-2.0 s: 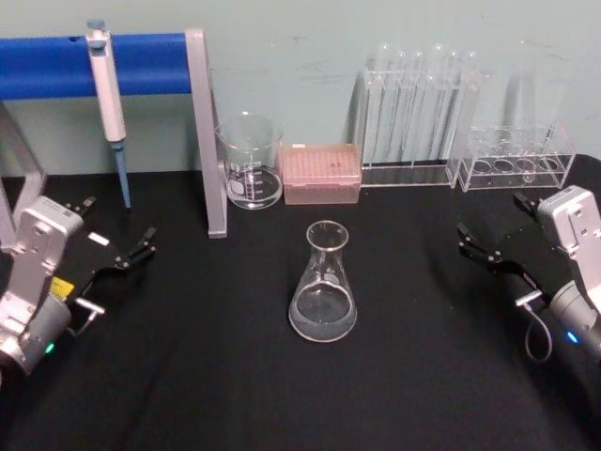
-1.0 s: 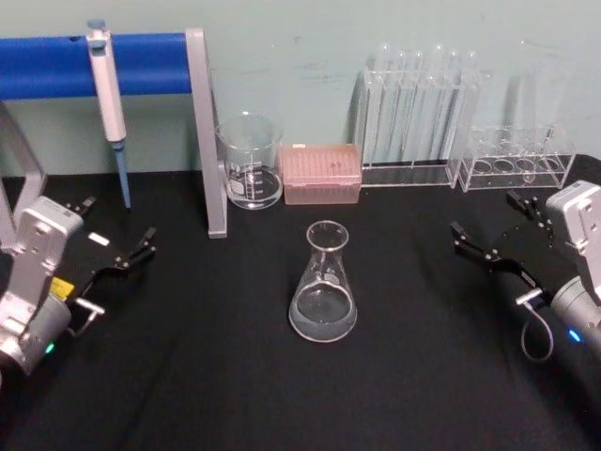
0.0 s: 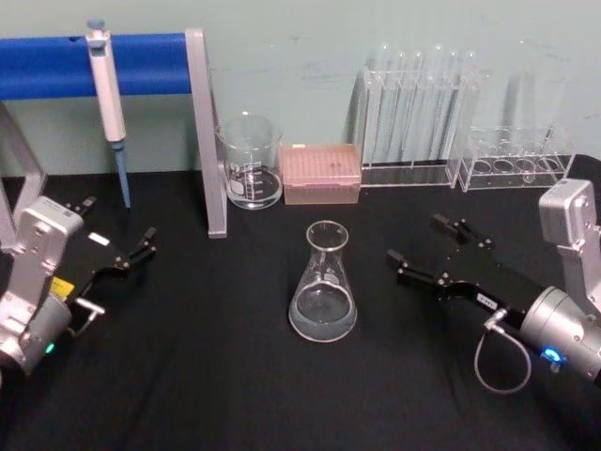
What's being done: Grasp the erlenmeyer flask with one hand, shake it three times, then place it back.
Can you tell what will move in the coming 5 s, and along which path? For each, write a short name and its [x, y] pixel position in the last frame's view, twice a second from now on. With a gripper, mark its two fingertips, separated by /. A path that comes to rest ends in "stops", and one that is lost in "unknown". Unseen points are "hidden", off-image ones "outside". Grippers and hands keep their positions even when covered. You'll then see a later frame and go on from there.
glass erlenmeyer flask: [323, 287] [323, 287] [323, 287] [323, 287] [323, 287] [323, 287] [323, 287] [324, 287] [324, 287] [327, 269] [332, 240]
robot's right gripper: [394, 257]/[438, 224] [358, 277]/[398, 240] [327, 277]/[365, 238] [306, 273]/[344, 233] [298, 269]/[336, 229] [294, 269]/[332, 229] [297, 266]/[329, 231] [305, 256]/[322, 238] [305, 256]/[322, 238] [308, 237]/[326, 219] [314, 197]/[333, 179]

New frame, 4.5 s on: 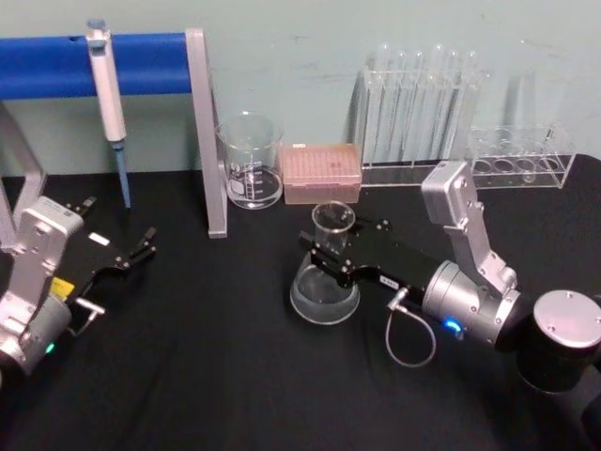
glass erlenmeyer flask: [327, 269] [332, 240] [338, 211] [343, 193] [345, 193] [340, 196] [323, 209] [306, 221] [280, 248] [260, 281] [258, 287]
robot's right gripper: [308, 237]/[326, 219] [314, 197]/[333, 179] [319, 172]/[340, 154] [325, 156]/[347, 138] [328, 157]/[349, 140] [326, 158]/[348, 140] [322, 161]/[343, 143] [294, 177]/[314, 158] [254, 216]/[272, 192] [232, 247]/[249, 220] [227, 260]/[243, 232]

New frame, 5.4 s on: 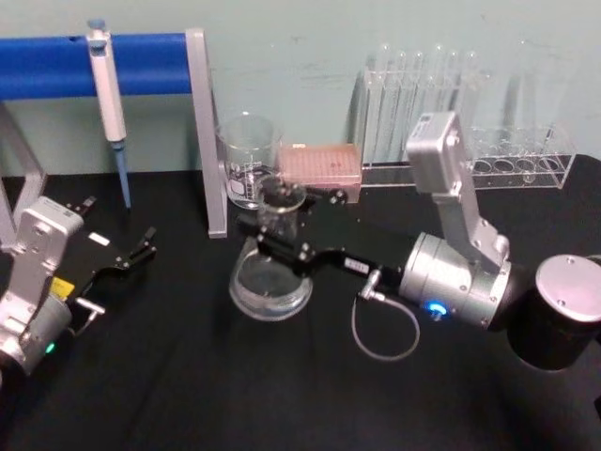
glass erlenmeyer flask: [273, 256] [319, 202] [372, 172] [399, 160] [386, 167] [334, 203] [292, 242] [266, 272] [268, 267] [301, 230] [344, 192]
robot's right gripper: [249, 219]/[267, 195] [300, 167]/[320, 148] [356, 133]/[378, 117] [385, 122]/[408, 108] [372, 130]/[395, 116] [317, 162]/[338, 144] [268, 206]/[287, 183] [241, 239]/[257, 212] [239, 241]/[256, 214] [274, 195]/[292, 173] [324, 155]/[344, 137]

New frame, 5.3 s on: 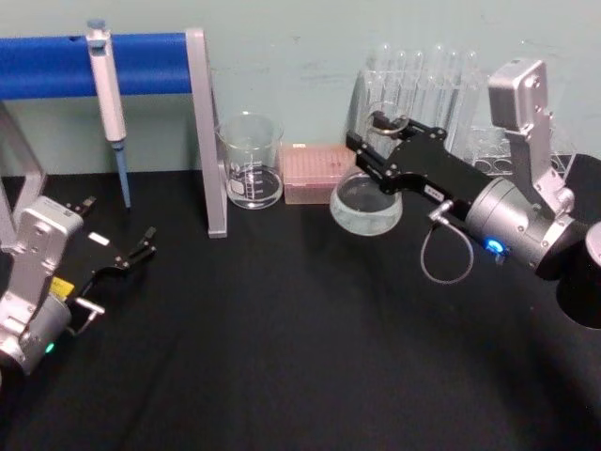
glass erlenmeyer flask: [373, 175] [395, 166] [376, 177] [351, 193] [321, 213] [314, 220] [305, 233] [306, 246] [307, 260] [307, 273] [309, 286]
robot's right gripper: [353, 139]/[375, 123] [385, 127]/[407, 113] [373, 136]/[395, 121] [331, 155]/[352, 138] [300, 177]/[321, 157] [294, 183]/[314, 163] [286, 197]/[305, 177] [287, 213]/[305, 194] [288, 228]/[306, 209] [288, 242]/[305, 223] [289, 253]/[306, 235]

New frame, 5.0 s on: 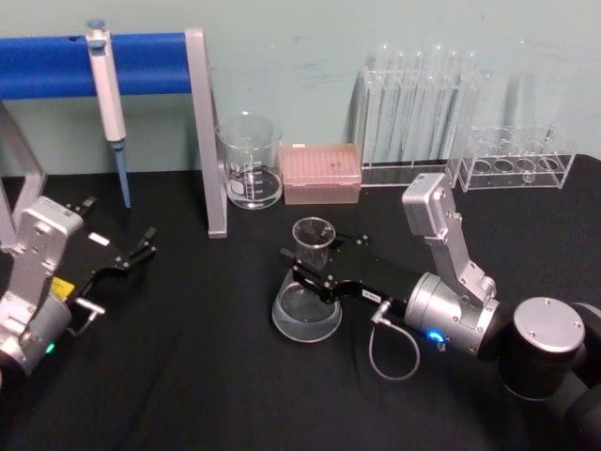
robot's right gripper: [289, 253]/[306, 235] [290, 259]/[307, 241] [290, 260]/[307, 243] [291, 261]/[308, 243] [286, 267]/[312, 239] [281, 274]/[319, 234] [291, 276]/[327, 235] [318, 291]/[352, 247] [354, 287]/[389, 242] [393, 216]/[441, 188] [396, 215]/[445, 193]

